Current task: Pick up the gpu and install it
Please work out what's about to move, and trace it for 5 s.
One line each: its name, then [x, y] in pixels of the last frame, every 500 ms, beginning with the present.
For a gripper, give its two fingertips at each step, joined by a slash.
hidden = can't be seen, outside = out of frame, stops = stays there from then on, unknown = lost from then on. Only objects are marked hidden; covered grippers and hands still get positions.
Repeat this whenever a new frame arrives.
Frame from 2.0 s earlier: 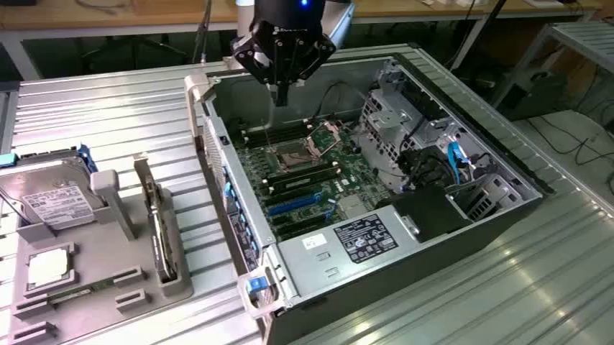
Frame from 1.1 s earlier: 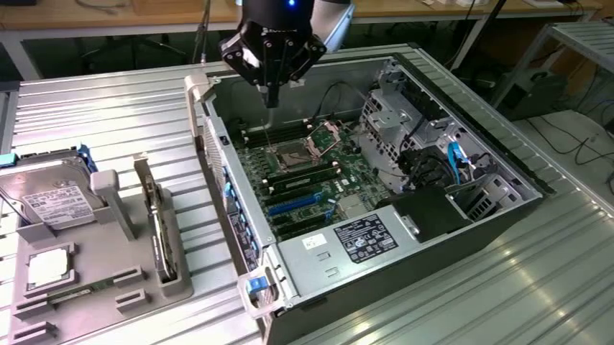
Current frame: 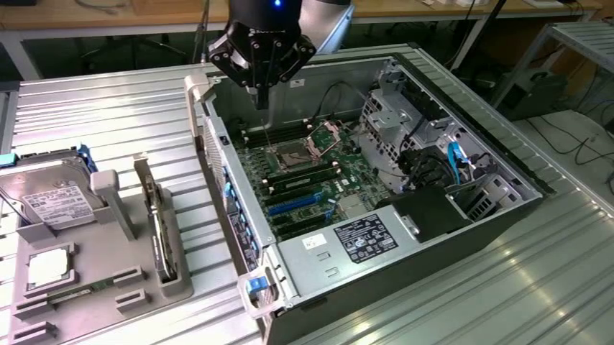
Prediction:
gripper: [261, 105]/[260, 105] [257, 106]/[257, 106] [253, 106]/[253, 106] [249, 107]/[249, 107] [245, 108]/[245, 108] [242, 108]/[242, 108] [240, 111]/[240, 111] [239, 113]/[238, 113] [234, 116]/[234, 116] [226, 119]/[226, 120] [222, 124]/[221, 124]

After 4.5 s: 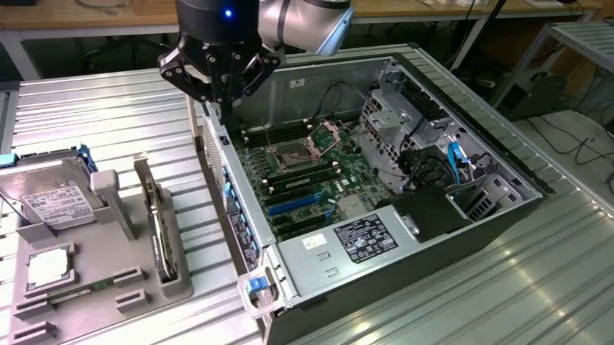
gripper: [226, 119]/[226, 120] [222, 124]/[221, 124] [217, 130]/[217, 130] [209, 135]/[208, 136] [197, 140]/[197, 140] [186, 144]/[186, 144] [176, 148]/[176, 148] [164, 151]/[163, 152] [155, 155]/[155, 155] [147, 157]/[146, 157] [137, 159]/[137, 159]

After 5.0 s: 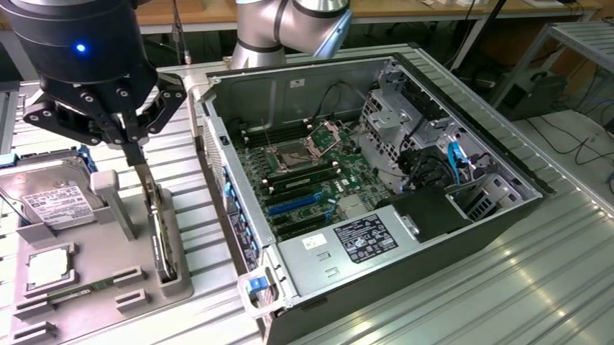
gripper: [137, 159]/[137, 159] [126, 162]/[125, 162] [124, 162]/[124, 163] [124, 162]/[124, 163] [125, 162]/[124, 163] [137, 159]/[111, 166] [143, 158]/[103, 167] [144, 165]/[106, 175] [146, 169]/[108, 178] [148, 175]/[111, 184] [150, 181]/[114, 190]

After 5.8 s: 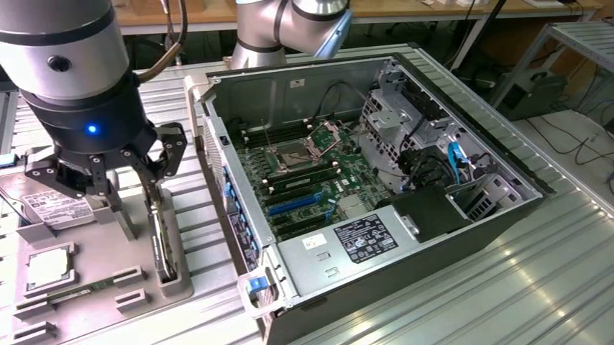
gripper: [155, 196]/[120, 206] [157, 201]/[123, 210] [160, 204]/[127, 214] [162, 209]/[130, 218] [164, 213]/[132, 222] [166, 217]/[135, 226] [170, 222]/[136, 232] [174, 226]/[138, 236] [175, 229]/[140, 240] stops

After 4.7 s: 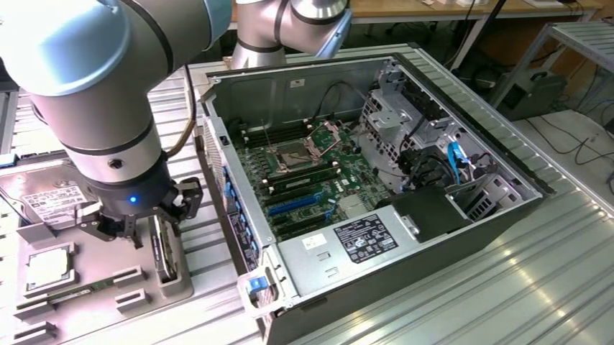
gripper: [176, 232]/[141, 242] [176, 231]/[143, 241] [176, 232]/[143, 241] [176, 232]/[143, 241] [176, 232]/[143, 241] [173, 234]/[147, 241] [169, 235]/[151, 240] stops

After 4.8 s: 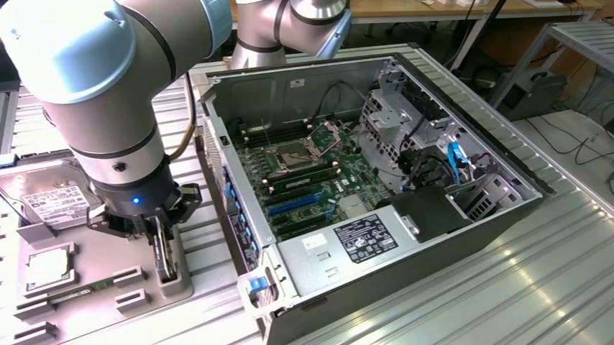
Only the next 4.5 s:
graphics card: [158, 227] [158, 227] [158, 227] [158, 225] [156, 221] [154, 218] [153, 215] [151, 213] [150, 210] [148, 207]
gripper: [168, 236]/[155, 239] [168, 236]/[155, 239] [168, 235]/[155, 239] [167, 233]/[154, 237] [166, 230]/[152, 234] [164, 227]/[151, 230] [164, 224]/[150, 228] [163, 222]/[149, 226] [162, 220]/[148, 224] [161, 217]/[146, 220]

